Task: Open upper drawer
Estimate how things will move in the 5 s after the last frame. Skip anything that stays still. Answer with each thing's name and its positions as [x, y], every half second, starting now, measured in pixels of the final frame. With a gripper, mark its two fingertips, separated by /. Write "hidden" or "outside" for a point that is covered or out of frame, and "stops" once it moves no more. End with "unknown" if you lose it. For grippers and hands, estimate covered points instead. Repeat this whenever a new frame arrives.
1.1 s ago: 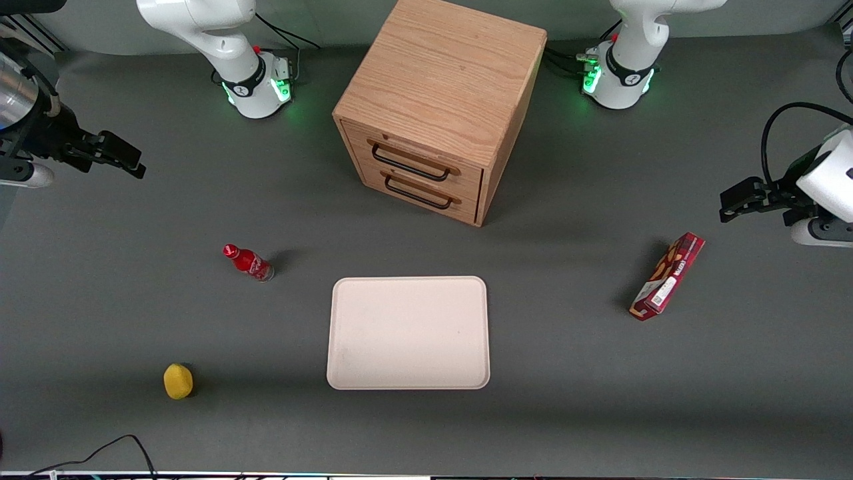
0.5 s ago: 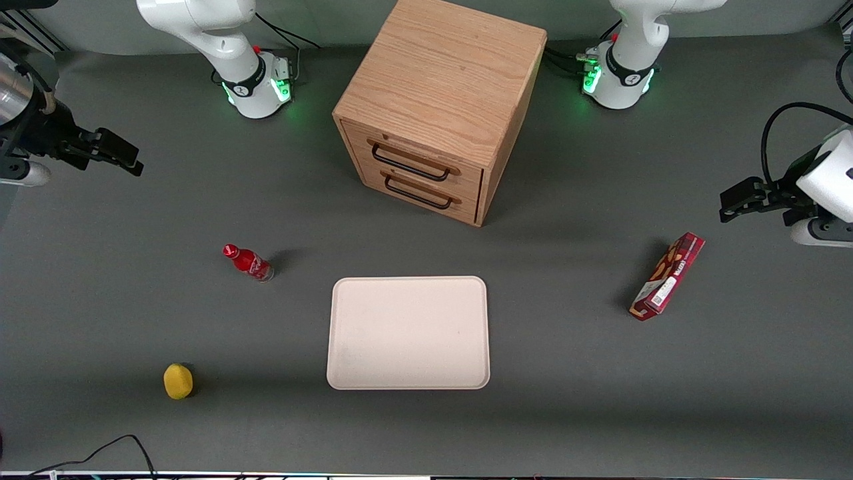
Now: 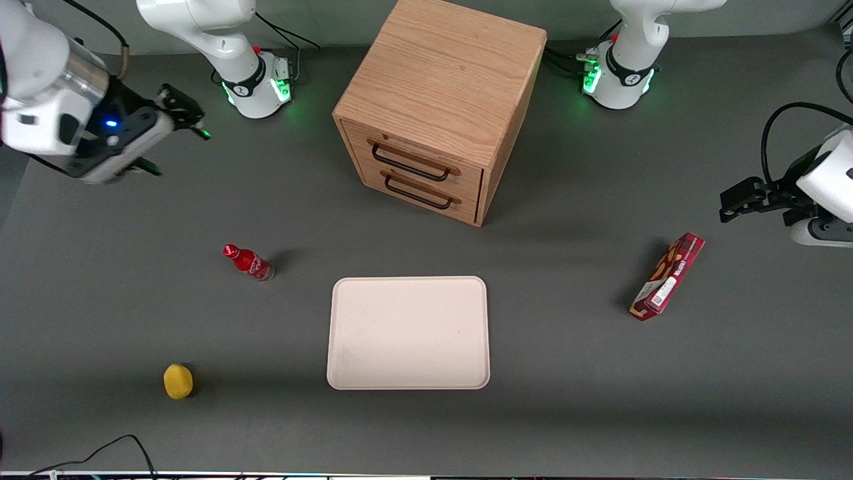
wooden upper drawer with black handle: [432, 108] [432, 108] [432, 108] [432, 108] [432, 108] [431, 109] [427, 119] [413, 151] [404, 170] [395, 191] [385, 212]
gripper: [156, 169]/[202, 138] [287, 198]/[315, 158] [375, 202]/[403, 167] [389, 202]/[414, 169] [392, 196]/[418, 164] [389, 198]/[415, 166] [381, 215]/[408, 183] [367, 250]/[396, 219] [350, 272]/[380, 241] [322, 304]/[353, 272] [281, 313]/[318, 280]

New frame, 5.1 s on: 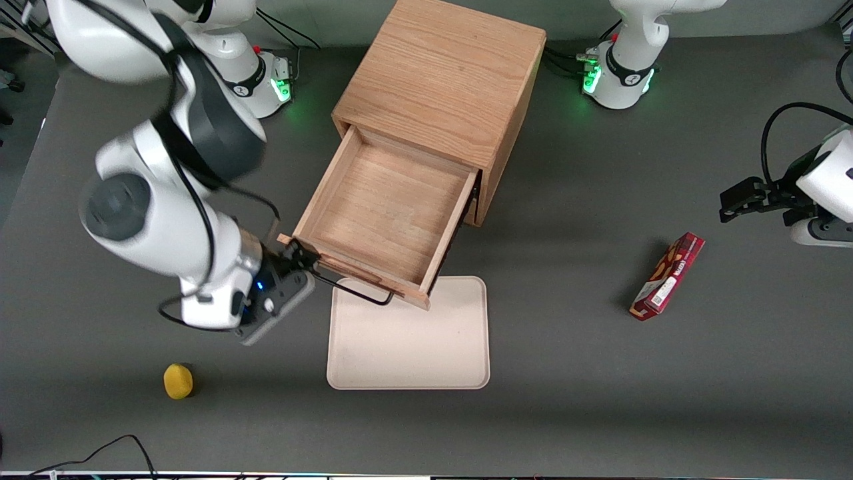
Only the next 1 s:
gripper: [276, 309]/[315, 274] [210, 213]/[270, 199] [85, 196]/[137, 209]

